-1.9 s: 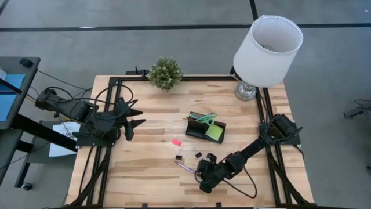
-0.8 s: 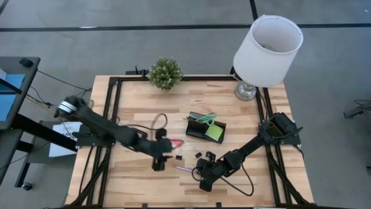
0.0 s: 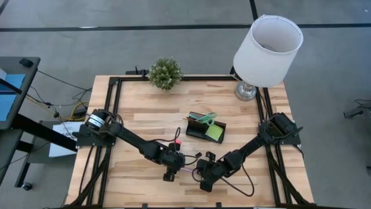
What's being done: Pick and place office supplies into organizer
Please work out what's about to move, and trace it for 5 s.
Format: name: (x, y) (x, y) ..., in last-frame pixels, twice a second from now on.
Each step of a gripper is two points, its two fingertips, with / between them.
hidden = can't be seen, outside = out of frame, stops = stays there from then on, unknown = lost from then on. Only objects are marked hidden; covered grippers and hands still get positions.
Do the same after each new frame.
black desk organizer with supplies: (206, 128) (206, 128) (206, 128) (206, 128) (206, 128) (206, 128) (207, 129) (209, 131) (212, 133) (214, 135) (215, 137)
robot's left gripper: (181, 163)/(180, 170) (179, 167)/(179, 168) (177, 165)/(177, 166) (173, 119)/(173, 120) (185, 101)/(185, 102) (185, 102)/(184, 102) (186, 112)/(185, 113) (195, 118)/(195, 118) (199, 121)/(198, 122) (199, 120)/(198, 120) (205, 123)/(203, 124)
robot's right gripper: (199, 170)/(199, 170) (197, 167)/(197, 167) (197, 168)/(199, 163) (223, 157)/(224, 151) (225, 142)/(228, 137) (224, 136)/(228, 131) (223, 132)/(227, 127) stops

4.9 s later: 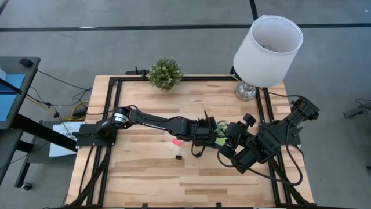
robot's left gripper: (204, 123)/(202, 123) (205, 126)/(203, 126) (203, 119)/(203, 119) (203, 115)/(203, 115) (203, 122)/(202, 122) (206, 123)/(202, 123) (205, 121)/(202, 126) (164, 117)/(164, 123) (179, 151)/(183, 154) (177, 160)/(182, 162) (176, 159)/(180, 162)
robot's right gripper: (223, 131)/(227, 126) (222, 128)/(226, 123) (222, 127)/(226, 122) (222, 127)/(226, 122) (222, 127)/(225, 122) (222, 127)/(225, 122) (225, 130)/(229, 124) (230, 135)/(234, 129) (226, 122)/(229, 117) (219, 118)/(223, 113) (220, 118)/(223, 113)

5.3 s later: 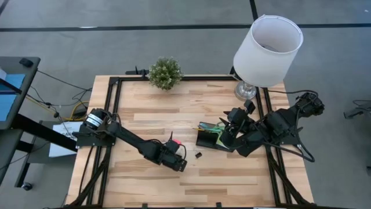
robot's left gripper: (176, 159)/(181, 161) (175, 156)/(182, 160) (175, 154)/(183, 158) (176, 156)/(183, 159) (173, 157)/(180, 161) (170, 157)/(175, 160) (175, 161)/(180, 164) (176, 161)/(181, 164) (177, 158)/(182, 161) (177, 155)/(182, 158) (174, 151)/(182, 157)
robot's right gripper: (220, 118)/(223, 113) (220, 118)/(223, 113) (220, 119)/(223, 113) (219, 120)/(222, 114) (215, 122)/(218, 116) (210, 117)/(213, 110) stops

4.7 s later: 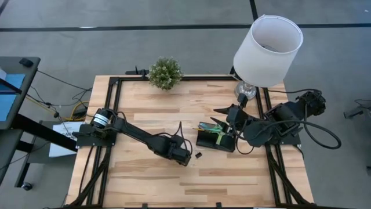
robot's left gripper: (176, 153)/(181, 156) (175, 151)/(183, 158) (176, 150)/(182, 156) (178, 150)/(182, 153) (185, 148)/(188, 151) (190, 144)/(193, 148) (190, 143)/(193, 146) (181, 138)/(187, 141) (184, 142)/(191, 144) stops

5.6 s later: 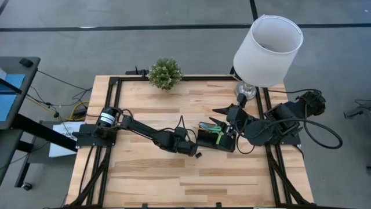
robot's left gripper: (183, 141)/(191, 144) (184, 141)/(192, 144) (183, 143)/(191, 147) (184, 144)/(188, 146) (186, 140)/(189, 143) (199, 136)/(202, 139) (195, 152)/(198, 160) (194, 156)/(195, 163) (195, 149)/(195, 156) stops

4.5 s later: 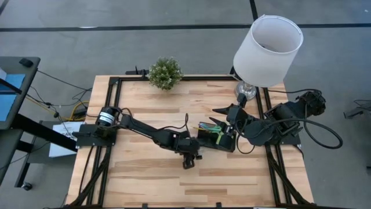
robot's left gripper: (195, 150)/(196, 157) (196, 149)/(198, 155) (196, 148)/(197, 156) (196, 147)/(197, 156) (197, 148)/(198, 157) (196, 148)/(197, 155) (195, 147)/(196, 153) (203, 141)/(204, 147) (204, 137)/(204, 143) (203, 138)/(204, 145) (206, 146)/(210, 153)

